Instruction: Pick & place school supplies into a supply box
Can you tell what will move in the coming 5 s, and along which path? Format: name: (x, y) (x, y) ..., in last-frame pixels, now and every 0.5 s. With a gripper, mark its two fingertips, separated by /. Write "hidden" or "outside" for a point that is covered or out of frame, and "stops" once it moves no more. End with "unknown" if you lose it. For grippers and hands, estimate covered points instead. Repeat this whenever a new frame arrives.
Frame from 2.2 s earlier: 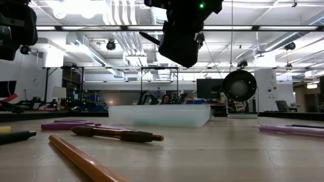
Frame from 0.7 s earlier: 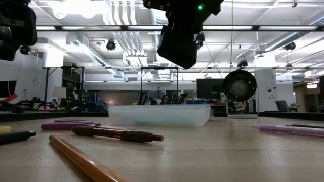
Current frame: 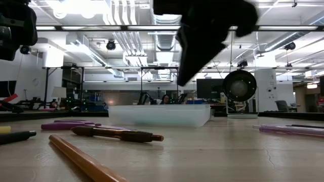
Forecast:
translucent purple pen: (299, 130) (299, 130) (299, 130) (299, 130) (299, 130) (299, 130) (294, 128) (273, 118) (251, 108) (216, 94) (182, 68)
robot's right gripper: (178, 85)/(178, 84) (223, 92)/(222, 92) (253, 90)/(253, 90) (291, 107)/(292, 107) (304, 116)/(304, 115) (306, 125)/(307, 124) (315, 140)/(316, 139) (321, 137)/(321, 137) (260, 112)/(260, 112) (213, 94)/(213, 94) (178, 73)/(178, 73)

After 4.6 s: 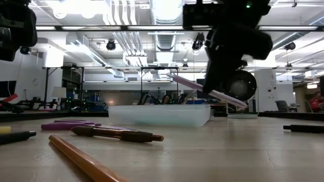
translucent purple pen: (208, 90) (175, 63) (172, 54) hidden hidden hidden hidden hidden hidden hidden hidden
robot's right gripper: (206, 92)/(206, 92) (175, 65)/(175, 65) (174, 55)/(174, 55) (173, 58)/(174, 53) (173, 59)/(174, 55) (188, 92)/(187, 90) (251, 95)/(250, 96) (292, 113)/(291, 113) outside outside outside

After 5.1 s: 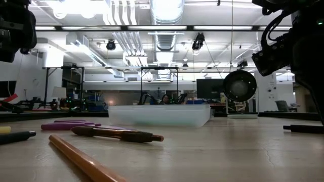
black click pen: (313, 129) (313, 129) (313, 129) (311, 126) (291, 108) (252, 90) (211, 78) (182, 76) (173, 77) stops
robot's right gripper: outside outside outside outside (286, 110)/(286, 110) (241, 91)/(241, 91) (202, 78)/(202, 77) (171, 69)/(171, 69) (163, 75)/(164, 74) stops

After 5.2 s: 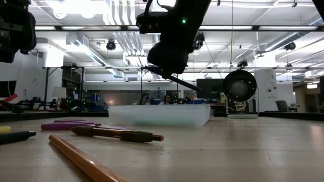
black click pen: (173, 79) (167, 81) hidden hidden hidden hidden hidden hidden hidden hidden hidden
robot's right gripper: (165, 77)/(165, 76) (164, 79)/(166, 75) (161, 77)/(163, 74) (165, 80)/(166, 82) (163, 77)/(167, 80) (133, 70)/(138, 74) (139, 78)/(142, 81) (153, 98)/(158, 99) (143, 91)/(147, 93) (165, 131)/(168, 130) (156, 130)/(159, 130)

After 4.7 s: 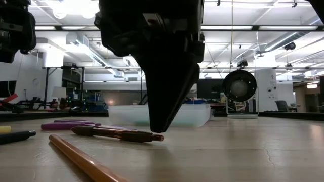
brown-orange click pen: (117, 134) (117, 134) (117, 134) (109, 135) (95, 136) (103, 123) (109, 96) (132, 88) (150, 81) (157, 77) hidden
orange pencil: (86, 162) (86, 162) (86, 162) (82, 163) (75, 164) stops
robot's right gripper: (157, 130)/(160, 130) (156, 131)/(159, 130) (155, 142)/(158, 141) (156, 145)/(158, 144) (158, 145)/(158, 145) (155, 128)/(155, 128) (150, 103)/(150, 103) (163, 90)/(163, 90) (175, 86)/(175, 86) (185, 82)/(185, 82) (185, 88)/(185, 87)

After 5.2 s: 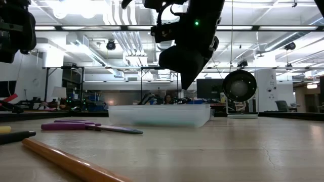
robot's right gripper: (184, 88)/(185, 87) (181, 88)/(183, 86) (158, 79)/(161, 78) (123, 78)/(125, 77) (104, 93)/(105, 93) (95, 90)/(97, 90) (112, 104)/(114, 104) (116, 112)/(123, 113) (124, 119)/(130, 119) (132, 131)/(137, 130) (128, 148)/(131, 146)

